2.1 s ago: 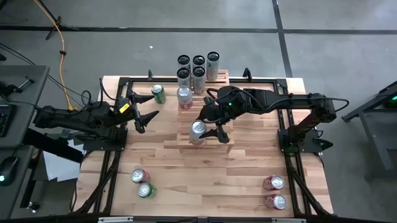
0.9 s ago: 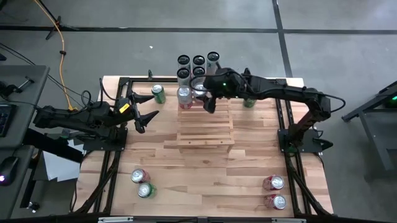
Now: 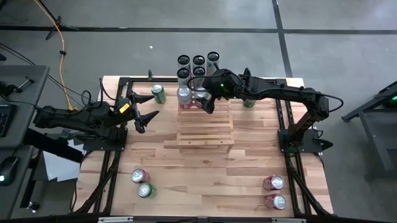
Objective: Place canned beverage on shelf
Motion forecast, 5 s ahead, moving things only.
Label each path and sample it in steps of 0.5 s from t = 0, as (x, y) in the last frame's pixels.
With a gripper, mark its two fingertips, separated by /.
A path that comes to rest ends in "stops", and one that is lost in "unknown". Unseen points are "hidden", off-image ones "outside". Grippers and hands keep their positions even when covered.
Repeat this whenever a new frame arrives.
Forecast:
robot's left gripper: (155, 97)/(159, 111) (155, 97)/(159, 111) (155, 97)/(160, 111) (137, 85)/(149, 92) (141, 86)/(152, 91) (149, 84)/(160, 89) (149, 83)/(160, 89) (151, 83)/(163, 91) (149, 83)/(162, 89) (151, 83)/(164, 88) (152, 85)/(164, 90)
robot's right gripper: (196, 99)/(202, 85) (203, 95)/(209, 81) (226, 105)/(233, 91) (235, 105)/(243, 91) (238, 106)/(247, 94) (234, 104)/(243, 92) stops

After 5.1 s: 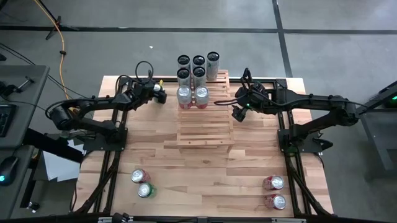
green can: (159, 94) (153, 94) (150, 104) (165, 115) (176, 119) (180, 117) (181, 114) stops
robot's left gripper: (152, 86)/(164, 91) (150, 86)/(158, 91) (147, 99)/(149, 109) (166, 112)/(165, 124) (182, 112)/(181, 125) (184, 107)/(185, 122) (185, 104)/(186, 119) (188, 100)/(189, 116) (180, 93)/(183, 110) (170, 117)/(170, 119) (173, 122)/(173, 122)

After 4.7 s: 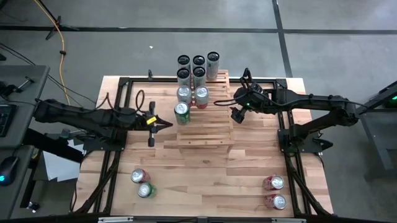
robot's left gripper: (173, 124)/(173, 124) (175, 125)/(175, 125) (181, 124)/(181, 124) (183, 121)/(183, 121) (183, 118)/(183, 118) (173, 119)/(173, 119) (170, 119)/(170, 119) stops
robot's right gripper: (230, 107)/(239, 95) (231, 107)/(239, 95) (231, 107)/(239, 95) (230, 107)/(239, 95) (230, 107)/(239, 95) (240, 98)/(253, 89) (248, 90)/(262, 87) (246, 92)/(260, 92) (246, 95)/(259, 96) (247, 97)/(259, 96) (240, 100)/(250, 97)

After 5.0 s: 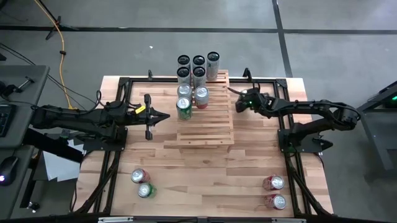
green can: (247, 99) (247, 102) (246, 105) (246, 108) (246, 109) stops
robot's right gripper: (240, 100)/(250, 97) (236, 104)/(245, 100) (240, 106)/(250, 102) (241, 109)/(251, 105) (244, 112)/(254, 108) stops

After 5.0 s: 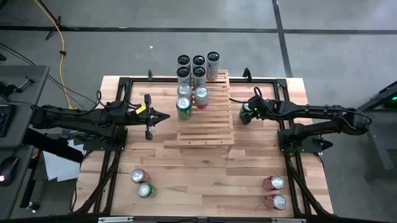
green can: (246, 111) (246, 111) (242, 115) (240, 116) stops
robot's right gripper: (241, 113)/(252, 107) (240, 114)/(252, 107) (240, 119)/(249, 110) (244, 130)/(247, 118) (248, 127)/(249, 113) (242, 121)/(243, 106) (240, 122)/(239, 108) stops

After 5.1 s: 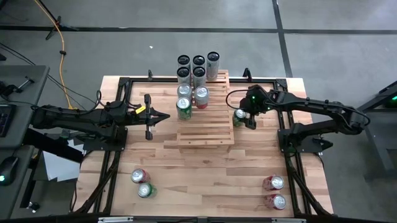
green can: (239, 118) (243, 115) (244, 109) (229, 110) (210, 114) (203, 112) (201, 110) stops
robot's left gripper: (170, 116)/(170, 116) (170, 116)/(170, 116) (170, 116)/(170, 116) (170, 116)/(170, 116) (170, 116)/(170, 116) (170, 116)/(170, 116) (170, 116)/(170, 116) (170, 116)/(170, 116) (168, 114)/(168, 114) (156, 115)/(156, 115) (158, 116)/(158, 116)
robot's right gripper: (238, 121)/(239, 109) (243, 118)/(245, 108) (245, 109)/(248, 98) (233, 116)/(236, 103) (208, 112)/(212, 100) (201, 113)/(205, 101) (198, 113)/(203, 99) (198, 112)/(203, 97) (215, 106)/(220, 90) (234, 106)/(242, 92) (220, 112)/(227, 98)

